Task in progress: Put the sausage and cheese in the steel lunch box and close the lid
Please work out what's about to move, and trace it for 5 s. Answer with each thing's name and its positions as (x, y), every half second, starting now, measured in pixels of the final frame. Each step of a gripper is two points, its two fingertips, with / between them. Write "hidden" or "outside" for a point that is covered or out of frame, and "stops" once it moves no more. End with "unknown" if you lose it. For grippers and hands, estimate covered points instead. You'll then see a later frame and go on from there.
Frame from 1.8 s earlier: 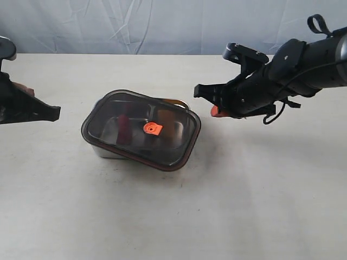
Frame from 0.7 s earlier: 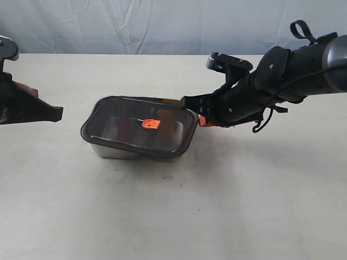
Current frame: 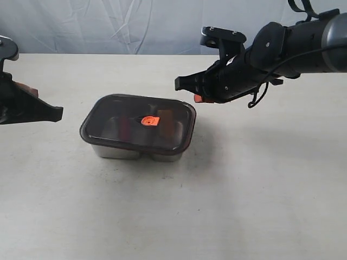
robot's left gripper: (34, 93)/(35, 94) (37, 98)/(38, 98) (47, 107)/(48, 107) (47, 107)/(48, 107) (47, 107)/(48, 107) (47, 107)/(48, 107) (47, 107)/(48, 107) (47, 107)/(48, 107) (50, 107)/(50, 108) (71, 116)/(72, 116) (90, 89)/(90, 89)
robot's right gripper: (197, 98)/(197, 98) (203, 110)/(203, 110) (187, 145)/(187, 145) (179, 138)/(179, 138) (177, 161)/(177, 161) (173, 156)/(173, 156) (174, 152)/(174, 152) (181, 147)/(181, 147) (185, 121)/(186, 121) (202, 99)/(202, 99) (188, 97)/(189, 97)

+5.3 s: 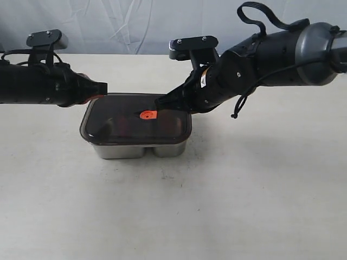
robot's left gripper: (104, 91)/(105, 91) (107, 104)/(107, 104) (111, 114)/(111, 114) (111, 105)/(111, 105) (94, 126)/(94, 126) (96, 131)/(96, 131) (97, 135)/(98, 135) (100, 115)/(100, 115) (95, 117)/(95, 117) (98, 118)/(99, 118) (46, 55)/(46, 55)
robot's right gripper: (185, 105)/(185, 105) (173, 111)/(173, 111) (171, 119)/(171, 119) (171, 115)/(171, 115) (173, 98)/(174, 98) (175, 112)/(175, 112) (175, 112)/(175, 112) (178, 107)/(178, 107) (186, 121)/(186, 121) (186, 122)/(186, 122) (204, 71)/(204, 71)

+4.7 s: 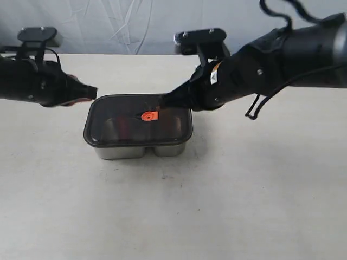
robot's left gripper: (93, 94)/(93, 94) (11, 64)/(11, 64) (12, 122)/(13, 122) (13, 123)/(13, 123) (13, 123)/(13, 123) (13, 123)/(13, 123) (13, 123)/(13, 123) outside outside outside outside
robot's right gripper: (187, 100)/(187, 100) (222, 87)/(222, 87) (244, 129)/(244, 129) outside outside outside outside stops

